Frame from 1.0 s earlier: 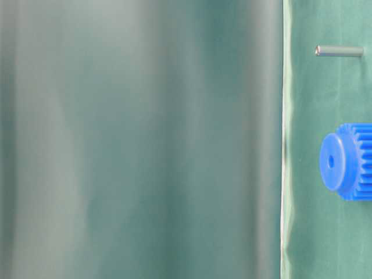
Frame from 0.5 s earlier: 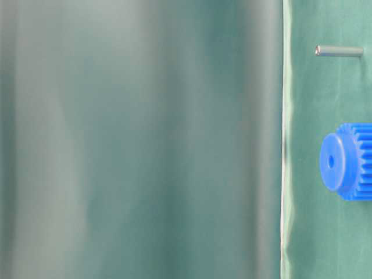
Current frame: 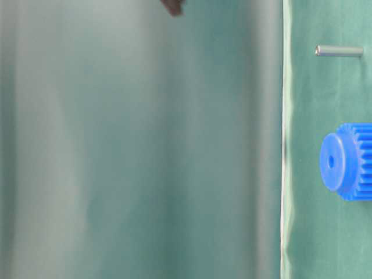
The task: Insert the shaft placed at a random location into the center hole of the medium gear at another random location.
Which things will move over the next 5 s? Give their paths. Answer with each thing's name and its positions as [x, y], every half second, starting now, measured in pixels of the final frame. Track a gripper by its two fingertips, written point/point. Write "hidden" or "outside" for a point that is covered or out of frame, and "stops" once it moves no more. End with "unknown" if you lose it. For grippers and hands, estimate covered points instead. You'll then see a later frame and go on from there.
silver metal shaft: [339, 51] [339, 51] [339, 51] [341, 51] [340, 51] [272, 56] [274, 62] [275, 123] [281, 144] [287, 164] [316, 162]
black robot gripper: [179, 15]/[175, 15] [290, 45]/[274, 48] [337, 59]/[314, 57] [326, 60]/[320, 59] [324, 60]/[318, 60] [254, 65]/[251, 64] [256, 70]/[253, 69] [257, 131]/[254, 129] [263, 153]/[260, 151] [268, 173]/[266, 171] [298, 172]/[294, 170]

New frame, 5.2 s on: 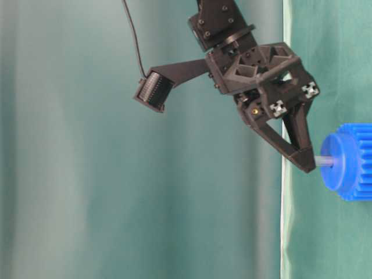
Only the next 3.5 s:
silver metal shaft: [328, 161] [342, 161] hidden hidden [345, 162] stops
black robot gripper: [310, 171]/[306, 169] [325, 170]/[320, 169] [327, 171]/[321, 169] [330, 173]/[320, 168] [308, 177]/[289, 167] [273, 176]/[264, 170] [247, 138]/[242, 136] [228, 90]/[219, 90]

